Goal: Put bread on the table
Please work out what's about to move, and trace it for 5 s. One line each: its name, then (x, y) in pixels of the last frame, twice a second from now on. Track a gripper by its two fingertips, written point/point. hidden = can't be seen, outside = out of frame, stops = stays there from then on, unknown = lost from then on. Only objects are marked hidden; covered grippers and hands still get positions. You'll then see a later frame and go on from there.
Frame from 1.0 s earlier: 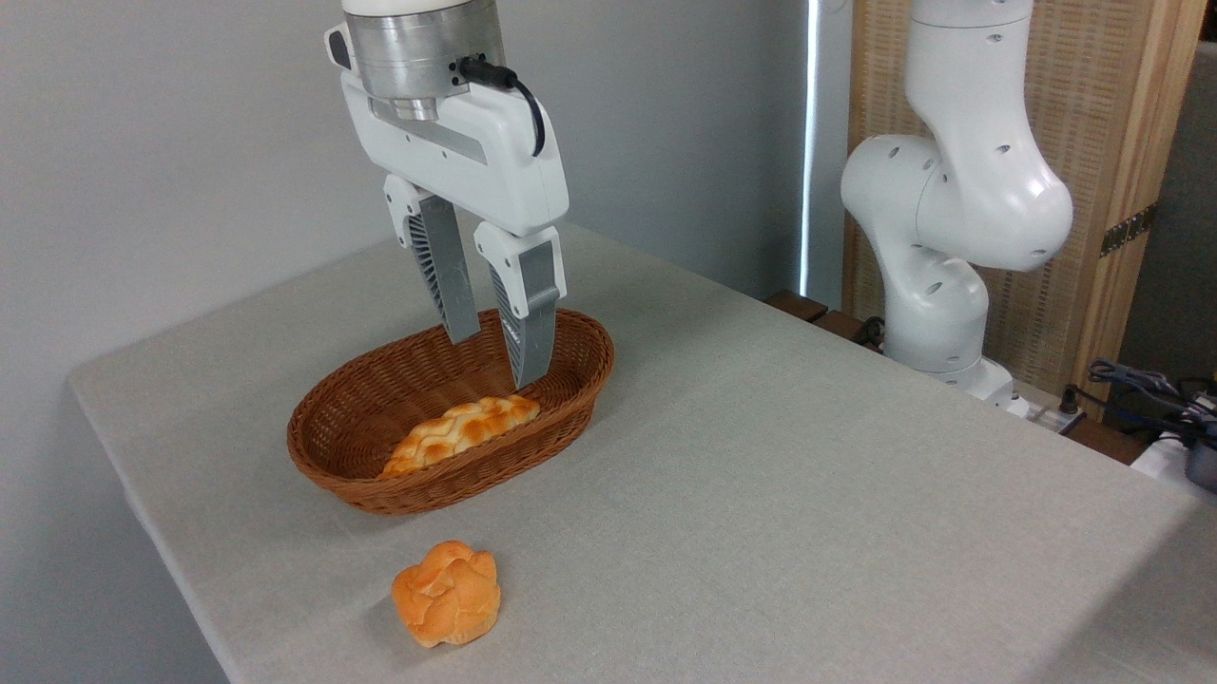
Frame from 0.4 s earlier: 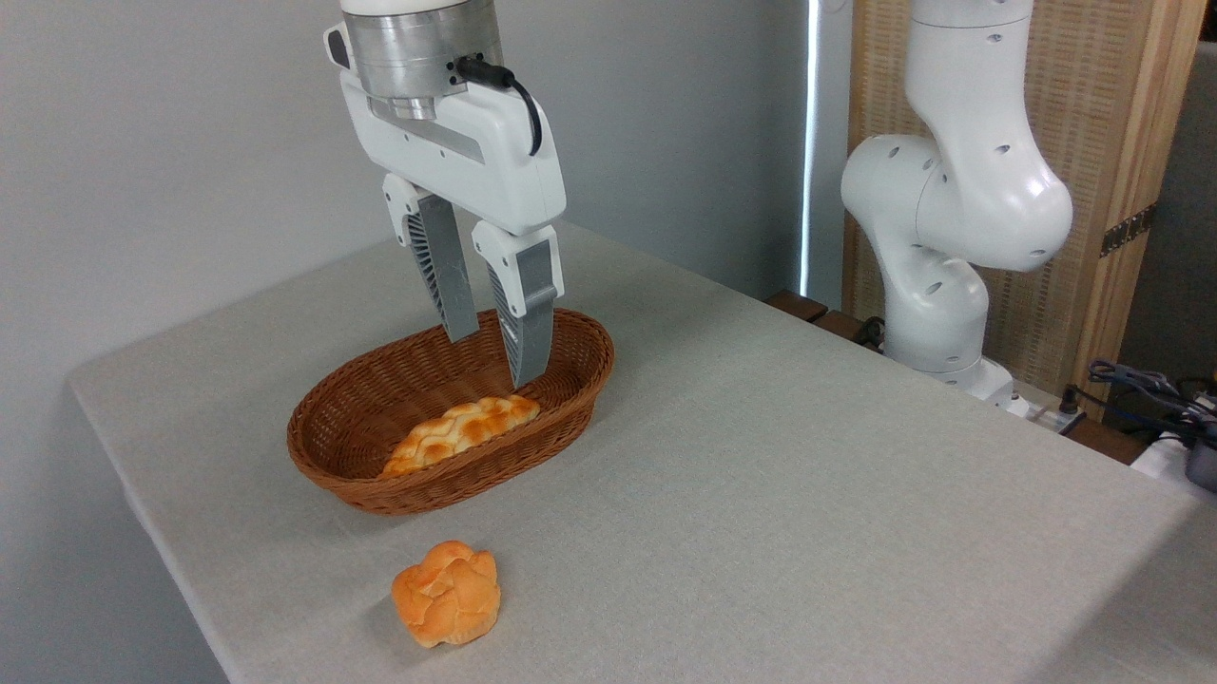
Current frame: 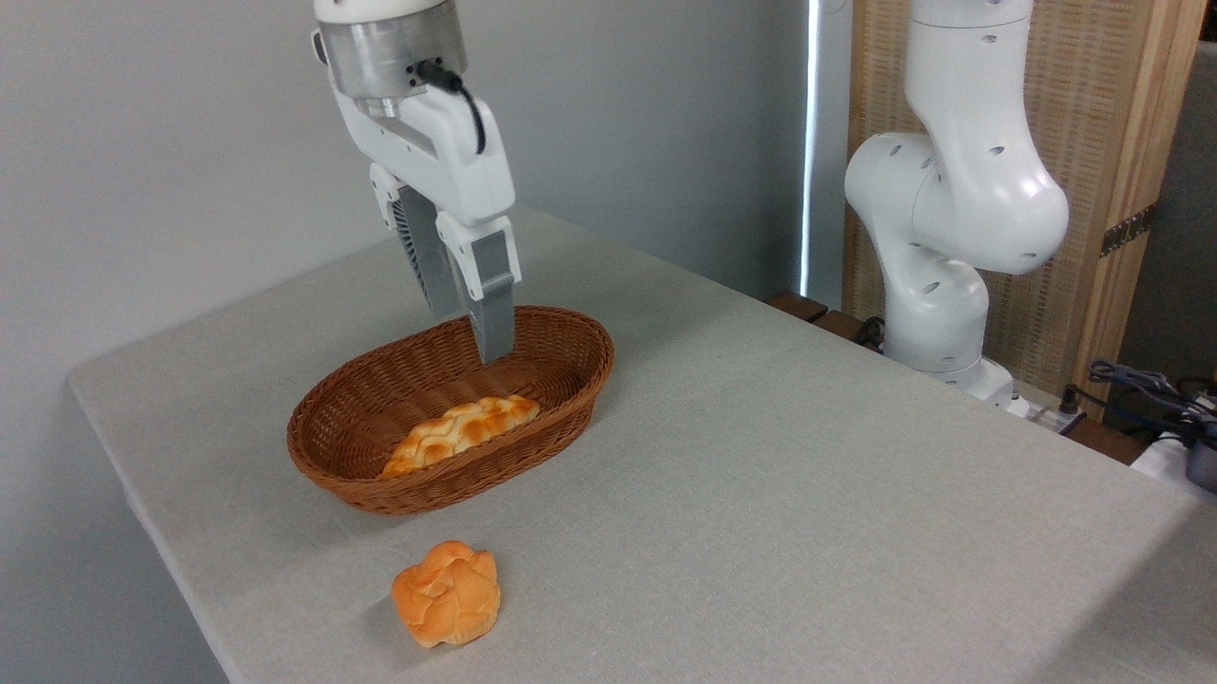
long braided bread loaf: (460, 435) (460, 435) (460, 435) (460, 436) (454, 432) (461, 406) (516, 390) (573, 422) (598, 465) (603, 475) (631, 490)
robot gripper: (494, 359)/(447, 319) (475, 395)/(430, 350) (477, 450)/(435, 408) (480, 456)/(446, 423) (470, 446)/(447, 421) (476, 413)/(454, 391) (529, 394)/(507, 374) (589, 430)/(564, 406) (615, 479)/(587, 451) (621, 491)/(590, 458) (626, 498)/(576, 447)

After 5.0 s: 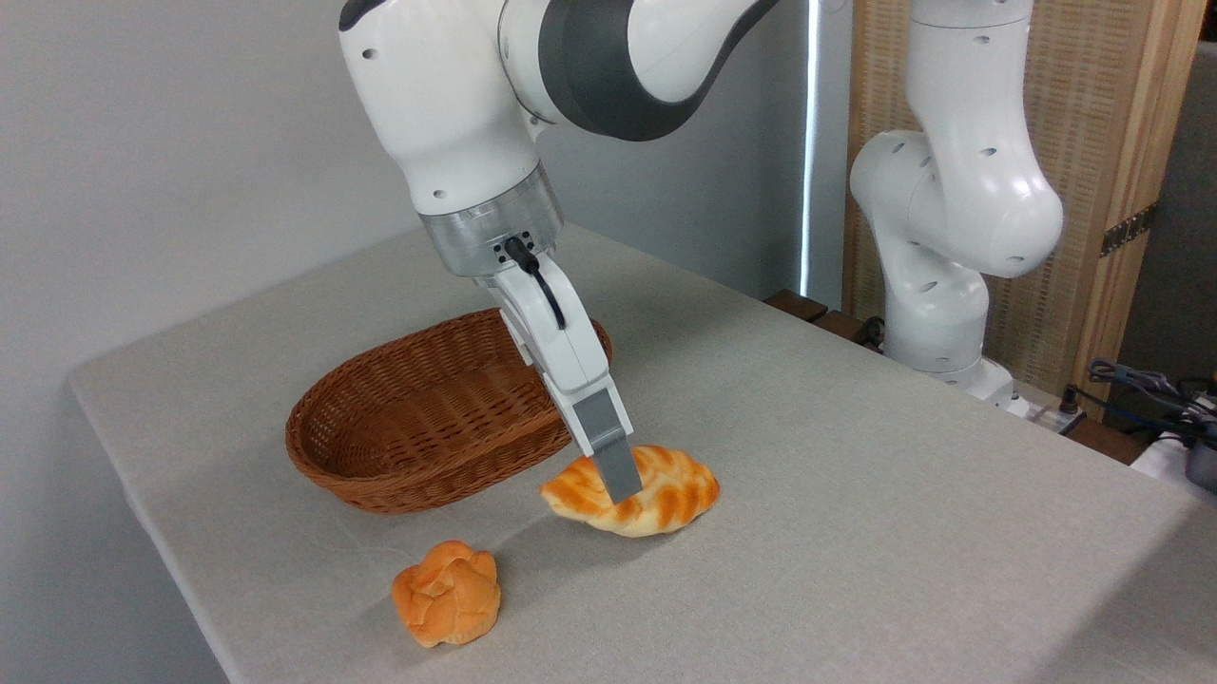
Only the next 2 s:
long braided bread loaf: (631, 490) (612, 519) stops
robot gripper: (626, 498)/(576, 447) (601, 479)/(551, 431) (491, 372)/(420, 321) (504, 357)/(435, 312) (523, 365)/(454, 323)

